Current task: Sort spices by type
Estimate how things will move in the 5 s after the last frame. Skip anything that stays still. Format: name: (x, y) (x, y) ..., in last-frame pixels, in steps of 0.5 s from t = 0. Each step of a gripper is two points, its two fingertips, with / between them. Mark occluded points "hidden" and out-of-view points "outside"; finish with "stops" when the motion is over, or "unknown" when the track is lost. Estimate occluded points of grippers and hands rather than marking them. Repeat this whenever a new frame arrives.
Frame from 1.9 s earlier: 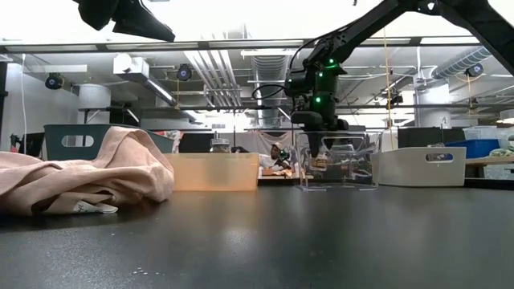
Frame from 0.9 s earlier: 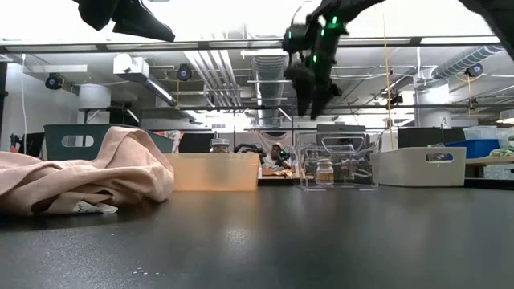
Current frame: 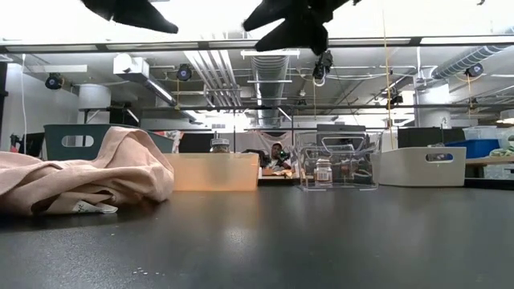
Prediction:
left gripper: (177, 31)/(176, 27) (189, 7)/(194, 1) outside outside outside (169, 10)/(173, 2) (176, 14)/(178, 7) (181, 20)/(178, 15) (187, 36)/(185, 32) (191, 40)/(188, 35) (194, 32)/(192, 28)
right gripper: (243, 27)/(255, 48) (239, 57)/(255, 78) (274, 48)/(291, 64) (302, 55)/(318, 63) (340, 74)/(353, 74) (397, 66)/(408, 70) (432, 71)/(448, 68) (490, 130)/(506, 132) (468, 207)/(476, 209) (409, 150)/(416, 153) outside

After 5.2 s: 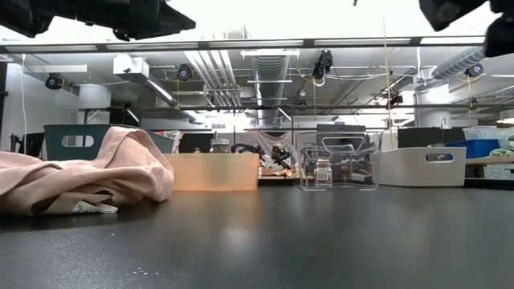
orange taco mix packet: hidden hidden hidden hidden hidden hidden hidden hidden (504, 211) (503, 209) (466, 189)
left gripper: (195, 27)/(194, 22) (198, 14)/(196, 9) (184, 6)/(181, 2) outside outside outside (165, 2)/(167, 0) (169, 4)/(170, 0) outside (178, 3)/(178, 0) outside

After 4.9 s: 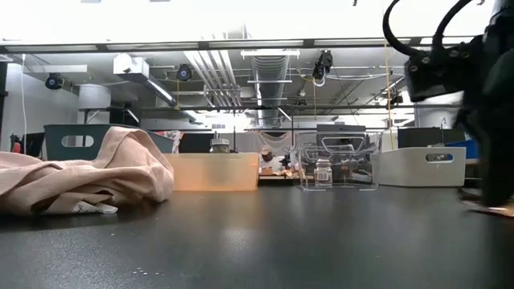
orange taco mix packet: (493, 204) (358, 130) (291, 92) (275, 73) (266, 166) (264, 189) (264, 189) (262, 189) (260, 165) (257, 126) (254, 87)
left gripper: outside outside outside (214, 21)/(218, 6) (207, 33)/(214, 18) (204, 39)/(207, 26) (193, 38)/(197, 29) (189, 54)/(193, 46) (193, 60)/(199, 48) (203, 57)/(210, 42) (213, 55)/(221, 36)
right gripper: (487, 204)/(495, 206) (359, 83)/(363, 88) (295, 57)/(299, 61) (274, 36)/(278, 40) (277, 37)/(281, 43) (271, 79)/(275, 84) (260, 157)/(264, 161) (253, 181)/(257, 186) (255, 168)/(257, 177) (261, 129)/(260, 144) (268, 90)/(264, 112)

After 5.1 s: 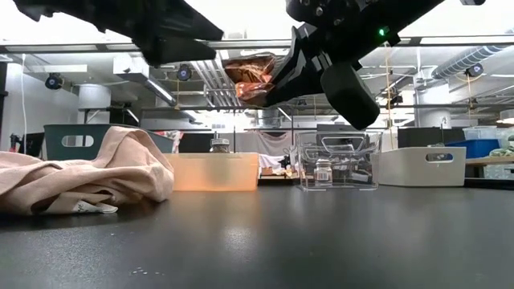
orange taco mix packet: (254, 79) (254, 79) (247, 78) (245, 75) (233, 76) (220, 78) (221, 65) (231, 102) (234, 146) (234, 189) (248, 190)
left gripper: (215, 55)/(223, 35) (228, 67)/(242, 59) (252, 71)/(255, 66) (245, 63)/(247, 56) (233, 60)/(235, 54) (221, 58)/(223, 51) (224, 42)/(227, 36) (181, 52)/(180, 46) (158, 57)/(158, 51) (145, 59)/(146, 55) (145, 60)/(147, 55)
right gripper: (269, 83)/(264, 105) (269, 83)/(264, 105) (263, 78)/(258, 102) (264, 81)/(259, 102) (258, 94)/(258, 110) (252, 107)/(256, 117) (229, 99)/(233, 106) (244, 128)/(249, 134) (249, 140)/(254, 145) stops

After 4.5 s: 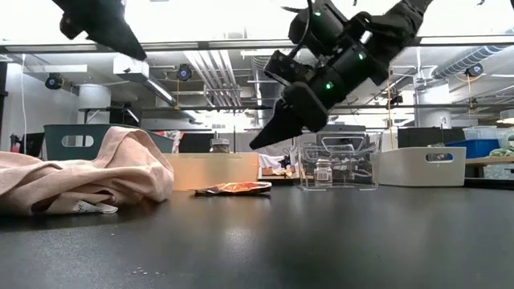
orange taco mix packet: (234, 189) (248, 190) (261, 192) (267, 193) (259, 195) (249, 197) (249, 197) (249, 197) (249, 197) (251, 196) (253, 195)
left gripper: (145, 59)/(146, 55) (145, 60)/(147, 55) (145, 61)/(147, 55) (146, 61)/(149, 55) (147, 61)/(151, 55) (164, 71)/(168, 64) (208, 91)/(212, 83) (243, 132)/(247, 125) (240, 161)/(249, 155) (239, 178)/(252, 171) (241, 192)/(256, 184)
right gripper: (250, 144)/(254, 149) (252, 143)/(256, 147) (253, 141)/(258, 146) (266, 156)/(271, 161) (290, 179)/(296, 184) (302, 155)/(307, 160) (307, 107)/(311, 111) (314, 107)/(317, 111) (317, 114)/(321, 118) (315, 113)/(319, 117) (311, 110)/(315, 114)

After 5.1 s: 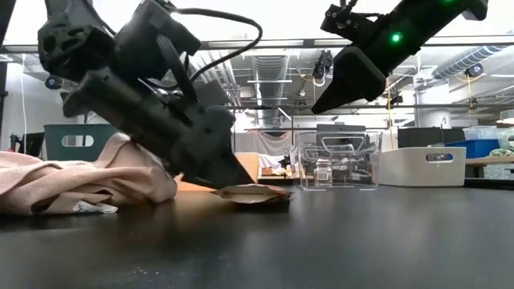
orange taco mix packet: (253, 194) (252, 191) (249, 178) (240, 127) (224, 81) (203, 44) (194, 22) (199, 20) (205, 17) (206, 14) (202, 10)
left gripper: (241, 195)/(257, 187) (242, 192)/(254, 184) (243, 178)/(251, 171) (240, 125)/(245, 118) (230, 77)/(232, 70) (213, 44)/(215, 37) (209, 28)/(209, 20) (211, 20)/(210, 12) (212, 11)/(211, 5) (214, 6)/(212, 1) outside
right gripper: (311, 110)/(315, 114) (310, 109)/(314, 113) (312, 111)/(316, 115) (324, 123)/(328, 127) (334, 134)/(338, 138) (337, 137)/(342, 143) (326, 120)/(330, 125) (302, 83)/(305, 89) (277, 47)/(279, 53) (251, 21)/(253, 27) (222, 8)/(226, 15)

